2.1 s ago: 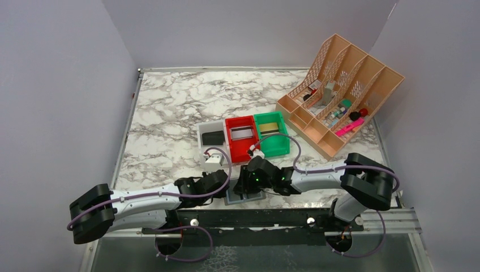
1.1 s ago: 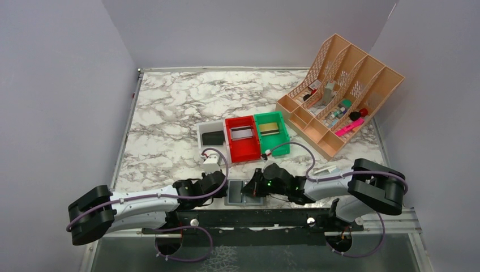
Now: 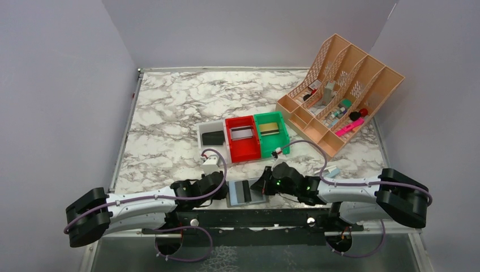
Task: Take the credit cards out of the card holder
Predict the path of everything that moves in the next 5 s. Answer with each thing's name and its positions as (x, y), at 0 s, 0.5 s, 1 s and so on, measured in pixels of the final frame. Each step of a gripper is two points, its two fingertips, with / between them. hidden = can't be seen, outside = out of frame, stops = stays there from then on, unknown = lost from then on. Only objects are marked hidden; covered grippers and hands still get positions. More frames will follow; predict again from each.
black credit card: (243, 192) (247, 192) (247, 192) (248, 191) (249, 191) (250, 191) (253, 188) stops
robot's left gripper: (226, 189)/(229, 189) (223, 183)/(235, 185) (232, 184)/(241, 186) (238, 192)/(240, 193) (240, 193)/(240, 193) (240, 192)/(240, 192) (237, 192)/(240, 192) (231, 185)/(245, 188) (239, 185)/(249, 188) (246, 186)/(249, 187) (248, 188)/(250, 188)
robot's right gripper: (252, 186)/(252, 186) (254, 187)/(254, 187) (254, 186)/(255, 186) (255, 187)/(257, 187) (250, 189)/(254, 189) (252, 189)/(253, 189) (257, 186)/(257, 186) (262, 186)/(262, 186) (258, 185)/(258, 185) stops

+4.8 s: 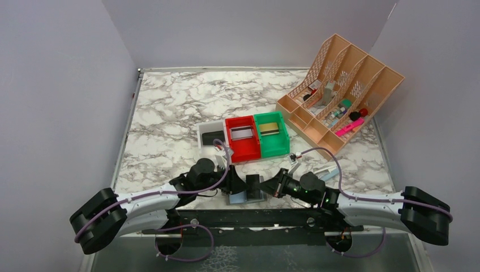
black credit card: (253, 186) (253, 187) (254, 186) (251, 158) (230, 141) (212, 138) hidden hidden hidden (211, 138) (212, 138)
robot's left gripper: (247, 186)/(250, 187) (249, 188)/(250, 188) (246, 184)/(251, 186) (213, 154)/(234, 155) (180, 143)/(203, 138) (161, 148)/(183, 139) (155, 147)/(177, 137) stops
robot's right gripper: (257, 185)/(257, 185) (254, 186)/(255, 186) (254, 184)/(254, 184) (253, 157)/(253, 157) (230, 139)/(230, 139) (213, 133)/(213, 133) (214, 132)/(214, 132) (212, 134)/(213, 132) (210, 137)/(212, 134) (209, 139)/(209, 139) (211, 147)/(211, 147)

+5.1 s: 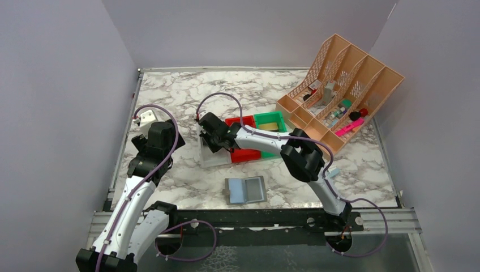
robot's left gripper: (153, 147)/(175, 136) (153, 147)/(175, 136) (154, 147)/(176, 136) (178, 145)/(197, 140) (209, 170)/(225, 168) (216, 180)/(229, 179) (221, 182)/(231, 182) (224, 186)/(231, 186) (224, 186)/(230, 187) (226, 187)/(227, 187) (226, 189)/(226, 189)
robot's right gripper: (211, 147)/(211, 147) (213, 143)/(213, 143) (213, 145)/(214, 144) (244, 163)/(248, 162) (256, 179)/(261, 178) (257, 189)/(262, 188) (257, 191)/(262, 190) (257, 191)/(262, 191) (254, 190)/(259, 189) stops

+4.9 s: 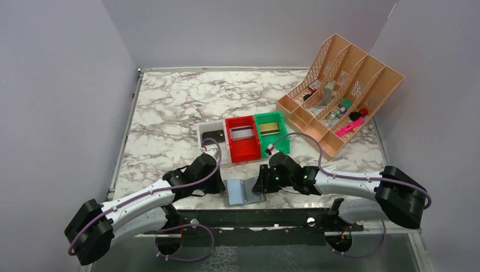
robot's left gripper: (226, 189)/(226, 189) (226, 189)/(226, 189) (227, 187)/(227, 187) (221, 185)/(231, 185) (223, 179)/(235, 179) (223, 185)/(234, 186) (227, 188)/(230, 188) (227, 189)/(228, 189) (227, 189)/(227, 189) (225, 182)/(232, 182) (237, 184)/(240, 185)
robot's right gripper: (253, 190)/(257, 190) (248, 190)/(251, 190) (238, 189)/(241, 189) (245, 188)/(250, 187) (246, 190)/(250, 190) (243, 193)/(248, 193) stops

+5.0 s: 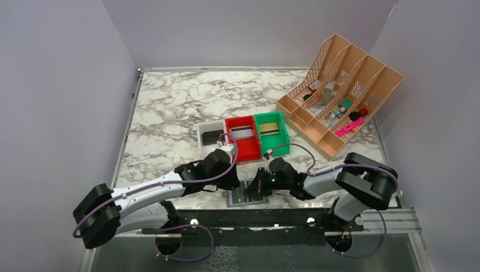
black credit card: (239, 192) (239, 192) (240, 191) (242, 191) (243, 191) (244, 191) (248, 190) (252, 187) (256, 182) (256, 169) (237, 149)
robot's left gripper: (237, 184)/(240, 184) (234, 192)/(234, 192) (235, 190)/(235, 190) (235, 190)/(235, 190) (235, 190)/(235, 190) (235, 190)/(235, 190) (235, 190)/(235, 190) (231, 188)/(235, 189) (224, 169)/(242, 174) (193, 154)/(214, 153) (169, 148)/(191, 143)
robot's right gripper: (245, 192)/(245, 192) (244, 192)/(244, 192) (246, 192)/(246, 192) (249, 192)/(249, 192) (246, 191)/(247, 191) (247, 192)/(248, 192) (250, 191)/(250, 191) (255, 188)/(255, 188) (261, 183)/(261, 183) (259, 170)/(259, 170) (237, 146)/(237, 146)

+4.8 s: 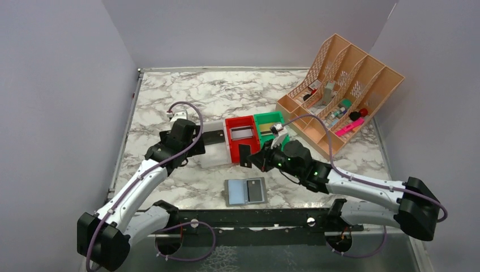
black credit card: (245, 156) (225, 139) (212, 137) hidden hidden hidden hidden hidden hidden (213, 137) (213, 137)
robot's left gripper: (177, 149)/(200, 146) (164, 146)/(186, 138) (159, 145)/(181, 136) (158, 145)/(180, 136) (157, 145)/(180, 136) (157, 144)/(179, 136) (157, 144)/(179, 136) (157, 144)/(179, 136) (158, 145)/(180, 136) (157, 145)/(180, 136) (163, 145)/(186, 137)
robot's right gripper: (248, 157)/(248, 157) (223, 137)/(223, 137) (218, 133)/(218, 133) (215, 131)/(215, 131) (215, 131)/(215, 130) (214, 131)/(214, 130) (214, 132)/(214, 131) (214, 135)/(215, 132) (214, 137)/(216, 131) (217, 134)/(222, 127) (247, 139)/(261, 137)

